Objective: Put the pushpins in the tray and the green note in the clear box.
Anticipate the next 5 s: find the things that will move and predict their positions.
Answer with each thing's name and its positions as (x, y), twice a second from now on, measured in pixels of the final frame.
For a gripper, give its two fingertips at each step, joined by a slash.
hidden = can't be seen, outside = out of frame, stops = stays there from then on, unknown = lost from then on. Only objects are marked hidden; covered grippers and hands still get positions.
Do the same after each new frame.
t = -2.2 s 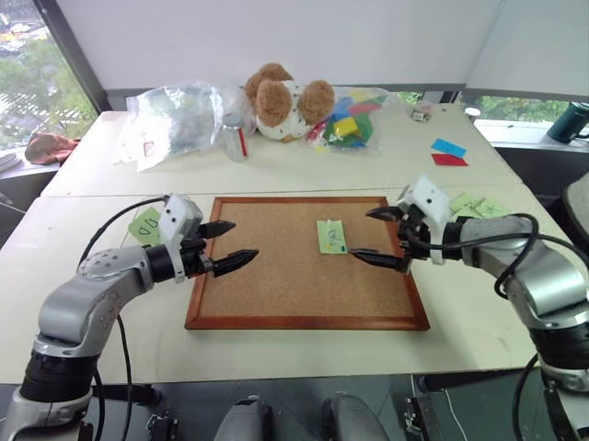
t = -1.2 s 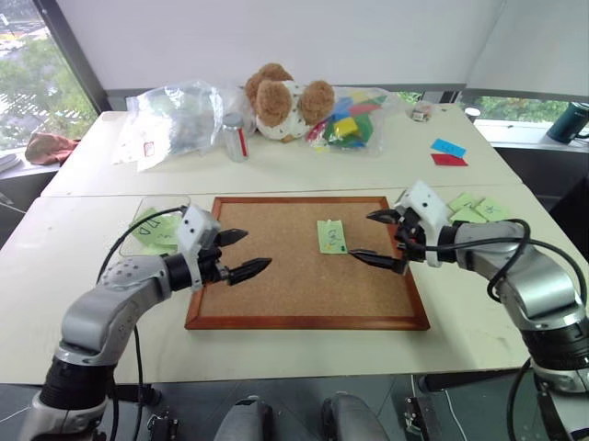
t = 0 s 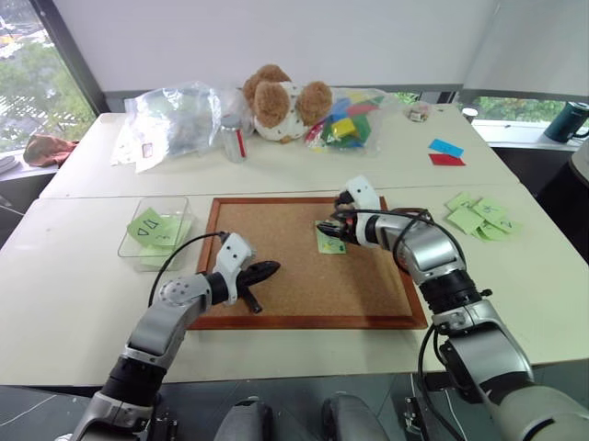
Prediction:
white pushpin: (327, 222) (355, 213) (390, 202) (405, 213) (398, 220) hidden hidden (397, 217) stops
right gripper: (322, 221)/(317, 226) (351, 210)/(348, 217) (386, 196)/(387, 206) (403, 207)/(404, 217) (402, 212)/(390, 222) (386, 216)/(364, 232) (342, 238)/(333, 248) (337, 243)/(333, 248) (341, 242)/(331, 252) (344, 241)/(330, 256) (339, 245)/(336, 249)

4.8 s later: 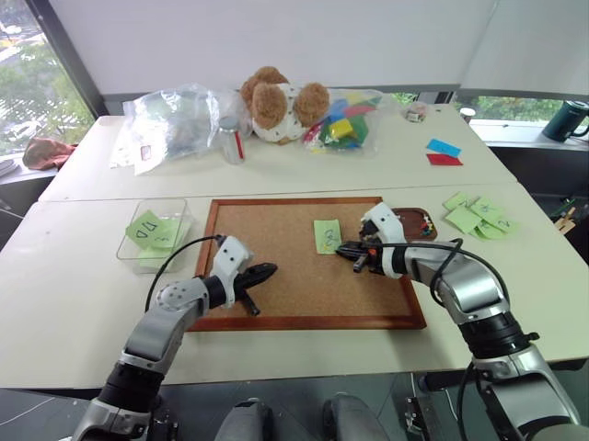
green paper note: (328, 237) (328, 237) (329, 237) (329, 237) (329, 237) (329, 237) (328, 237) (327, 237) (323, 211) (310, 225) (301, 221)
green pushpin: (339, 250) (349, 239) (388, 210) (393, 219) hidden (399, 224) (397, 224) (396, 223) hidden hidden hidden
yellow pushpin: (325, 247) (325, 248) (326, 248) (325, 248) (325, 248) (327, 247) (324, 248) (325, 249) (322, 224) (313, 240) (305, 237)
left gripper: (274, 265)/(278, 267) (274, 266)/(278, 268) (275, 266)/(279, 268) (274, 266)/(278, 268) (274, 266)/(278, 268) (276, 265)/(280, 267) (274, 266)/(277, 268) (274, 266)/(277, 268) (274, 266)/(278, 268) (271, 225)/(291, 230) (307, 213)/(323, 209)
right gripper: (339, 247)/(335, 251) (349, 235)/(346, 238) (387, 206)/(384, 209) (392, 214)/(390, 218) (406, 210)/(389, 219) (323, 230)/(306, 252) (326, 240)/(318, 247) (326, 245)/(322, 249) (322, 221)/(318, 224) (313, 237)/(309, 241) (306, 234)/(302, 238)

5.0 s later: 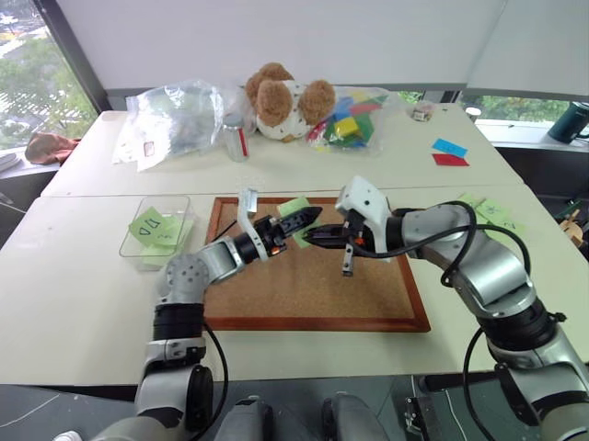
green paper note: (301, 221) (300, 221) (296, 221) (293, 222) (290, 222) (291, 222) (282, 215) (182, 167) (175, 189) (168, 211) (164, 224)
yellow pushpin: (305, 237) (304, 237) (330, 232) (373, 223) (415, 215) (404, 227) hidden hidden hidden hidden hidden
left gripper: (307, 213)/(323, 209) (316, 215)/(321, 213) (313, 215)/(316, 214) (306, 215)/(309, 213) (300, 214)/(303, 212) (301, 214)/(304, 212) (291, 206)/(294, 204) (187, 155)/(190, 153) (169, 168)/(184, 165) (151, 180)/(178, 177) (144, 180)/(185, 176)
right gripper: (306, 234)/(302, 238) (305, 234)/(301, 238) (331, 229)/(327, 233) (372, 221)/(369, 224) (414, 212)/(411, 215) (403, 223)/(400, 229) (416, 194)/(388, 217) (332, 202)/(324, 243) (329, 208)/(322, 250) (325, 214)/(320, 258) (325, 218)/(320, 262)

